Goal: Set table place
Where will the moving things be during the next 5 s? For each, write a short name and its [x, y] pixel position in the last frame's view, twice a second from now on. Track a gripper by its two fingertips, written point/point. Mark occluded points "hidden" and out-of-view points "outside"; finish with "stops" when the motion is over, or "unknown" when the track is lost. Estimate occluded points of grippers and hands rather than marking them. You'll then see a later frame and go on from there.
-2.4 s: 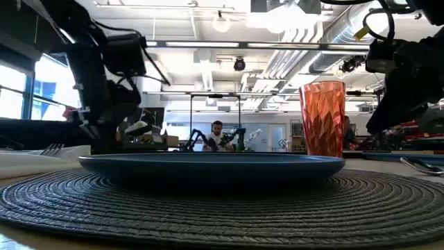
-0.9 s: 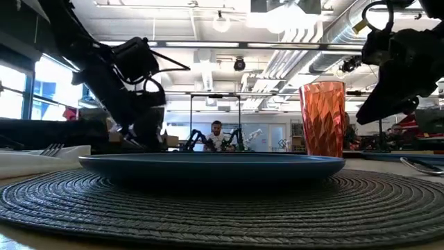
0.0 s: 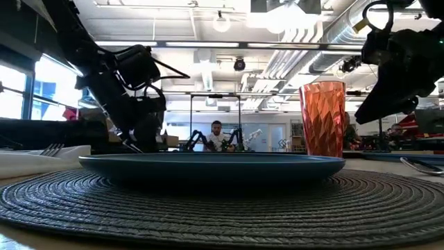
left gripper: [146, 156]/[157, 155] [147, 156]/[157, 155] [147, 153]/[155, 152] [146, 151]/[152, 150] [141, 156]/[149, 155] [139, 156]/[147, 155] [138, 156]/[146, 155] [133, 152]/[140, 150] [128, 144]/[132, 142] [116, 145]/[121, 144] [97, 153]/[104, 153]
right gripper: [354, 117]/[359, 124] [354, 117]/[359, 124] [355, 118]/[359, 124] [355, 118]/[359, 124] [355, 118]/[360, 125] [356, 119]/[360, 125] [356, 119]/[360, 125] [345, 87]/[350, 93] [284, 47]/[289, 53] [205, 82]/[210, 88] [166, 129]/[173, 133]

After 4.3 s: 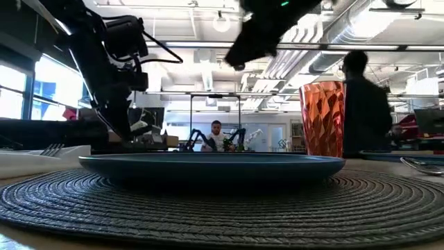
left gripper: [126, 142]/[130, 140] [101, 151]/[107, 151] [99, 154]/[107, 153] [104, 155]/[113, 154] [109, 156]/[118, 155] [118, 156]/[128, 155] [128, 155]/[138, 154] [127, 156]/[138, 155] [130, 156]/[141, 155] [134, 156]/[144, 155] [139, 144]/[147, 142]
right gripper: [225, 60]/[230, 66] [175, 116]/[182, 120] [168, 134]/[176, 138] [173, 144]/[180, 146] [177, 153]/[185, 155] [175, 155]/[183, 156] [172, 155]/[179, 156] [180, 154]/[187, 156] [189, 154]/[196, 155] [174, 155]/[181, 156] [169, 144]/[176, 147]

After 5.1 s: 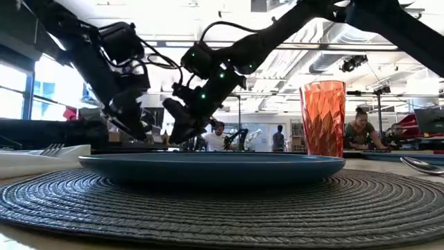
left gripper: [140, 141]/[147, 138] [136, 155]/[146, 154] [140, 156]/[153, 154] [141, 156]/[156, 154] [140, 156]/[154, 155] [140, 156]/[154, 155] [141, 156]/[155, 155] [143, 156]/[156, 155] [145, 156]/[157, 155] [153, 156]/[163, 155] [157, 156]/[164, 155]
right gripper: [169, 142]/[176, 144] [163, 154]/[170, 156] [160, 150]/[166, 152] [158, 150]/[164, 152] [156, 154]/[162, 156] [156, 154]/[162, 156] [156, 154]/[163, 156] [157, 154]/[163, 156] [158, 154]/[164, 156] [161, 154]/[167, 156] [162, 154]/[168, 156]

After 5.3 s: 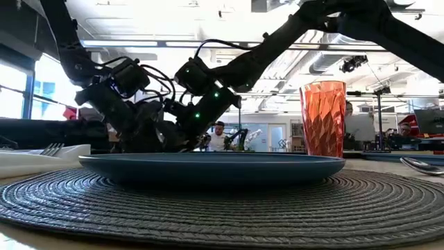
silver table knife: hidden hidden hidden [163, 109] [163, 107] [163, 106] [163, 106] [164, 105] [165, 104] [167, 103] [171, 103]
left gripper: [158, 156]/[163, 155] [162, 132]/[166, 130] [166, 108]/[168, 105] [169, 88]/[171, 84] [168, 86]/[170, 82] [168, 84]/[169, 81] [168, 83]/[170, 79] [169, 80]/[171, 77] [171, 78]/[172, 74] [171, 74]/[173, 69] [171, 67]/[173, 60]
right gripper: [161, 154]/[167, 156] [178, 130]/[184, 132] [195, 105]/[201, 109] [204, 83]/[211, 88] [183, 71]/[188, 79] [167, 65]/[170, 73] [163, 66]/[164, 71] [164, 65]/[164, 69] [164, 63]/[165, 68] [166, 62]/[167, 66] [169, 59]/[170, 64]

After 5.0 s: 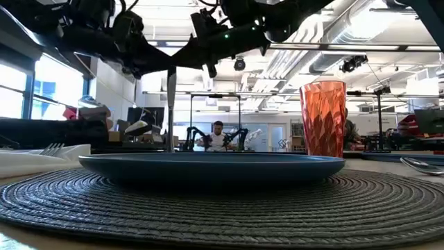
silver table knife: [171, 103] [169, 104] [156, 107] [158, 112] stops
left gripper: [171, 67]/[173, 60] [167, 84]/[169, 78] [166, 88]/[168, 80] [165, 89]/[167, 84] [165, 89]/[166, 85] [166, 87]/[168, 80] [160, 68]/[163, 60] [141, 68]/[145, 62] [137, 82]/[141, 76] [146, 95]/[150, 89] [156, 107]/[159, 101]
right gripper: [169, 59]/[170, 64] [165, 80]/[166, 86] [158, 102]/[161, 108] [157, 115]/[160, 120] [158, 121]/[161, 125] stops

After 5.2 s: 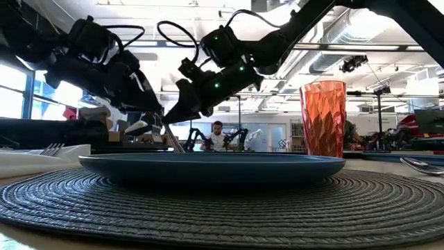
silver table knife: [158, 112] [160, 107] [163, 92] [160, 75] [157, 68] [160, 72] [190, 74] [257, 67] [325, 60] [399, 101] [401, 131]
left gripper: [160, 112]/[163, 106] [162, 108]/[164, 103] [164, 88]/[166, 84] [160, 68]/[162, 64] [158, 60]/[160, 56] [161, 66]/[162, 61] [162, 77]/[164, 71] [159, 86]/[161, 81] [156, 95]/[159, 91] stops
right gripper: [161, 119]/[164, 124] [162, 116]/[164, 121] [173, 108]/[179, 116] [164, 84]/[166, 96] [156, 71]/[155, 82] [155, 79]/[156, 87] [184, 85]/[187, 91] [247, 78]/[252, 83] [309, 71]/[316, 74] [419, 99]/[422, 106] [438, 147]/[443, 153]

